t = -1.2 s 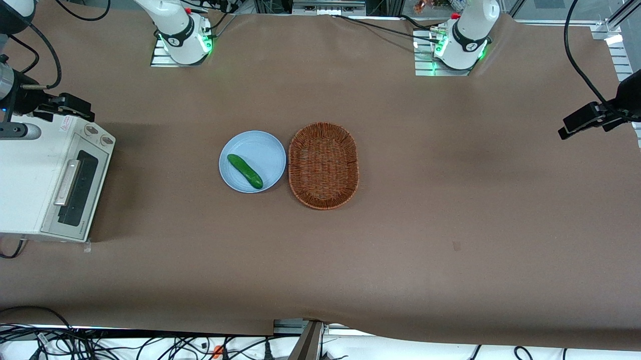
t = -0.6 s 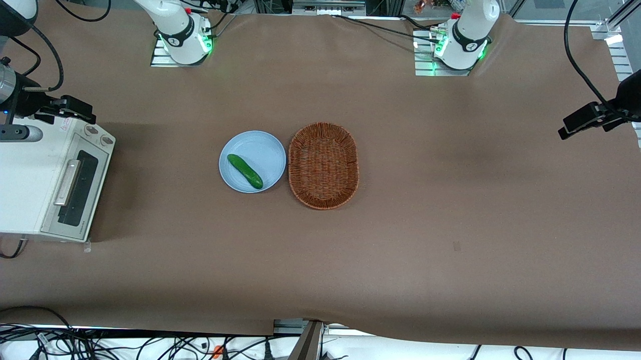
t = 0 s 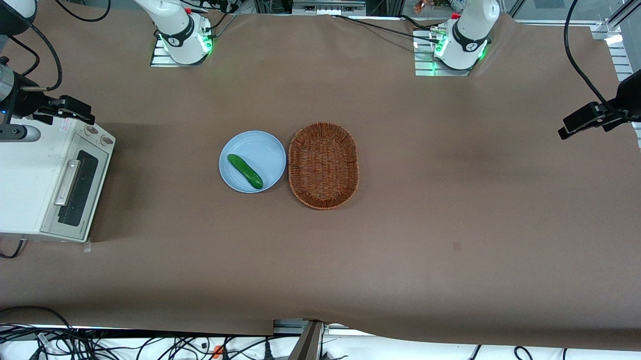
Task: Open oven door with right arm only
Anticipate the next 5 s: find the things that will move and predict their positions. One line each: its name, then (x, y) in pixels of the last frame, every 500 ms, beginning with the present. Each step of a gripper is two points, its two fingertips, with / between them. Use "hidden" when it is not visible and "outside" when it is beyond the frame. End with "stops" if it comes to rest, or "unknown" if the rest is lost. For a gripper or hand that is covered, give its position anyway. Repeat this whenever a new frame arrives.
toaster oven door: (76, 188) (76, 188) (76, 188) (76, 188) (76, 188) (76, 188) (81, 189) (88, 189) (98, 191) (114, 196) (119, 198)
gripper: (54, 121)/(92, 121) (59, 126)/(96, 126) (67, 134)/(86, 135) (67, 159)/(68, 159) (59, 175)/(59, 175) (63, 181)/(63, 181) (63, 182)/(64, 182) (80, 184)/(80, 184) (113, 191)/(113, 191) (139, 199)/(139, 199) (146, 201)/(146, 201)

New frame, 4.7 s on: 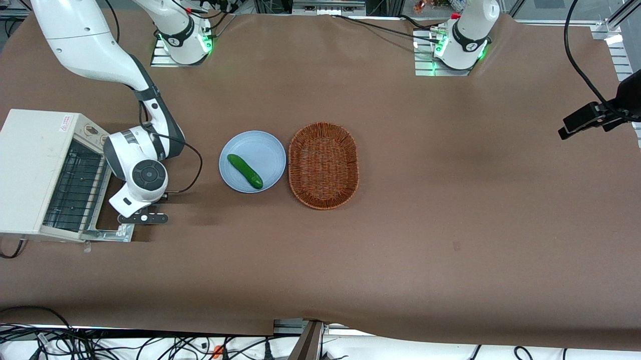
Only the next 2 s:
gripper: (143, 201)/(143, 201) (149, 199)/(150, 199) (161, 198)/(167, 199) (130, 168)/(159, 170) (53, 147)/(87, 152)

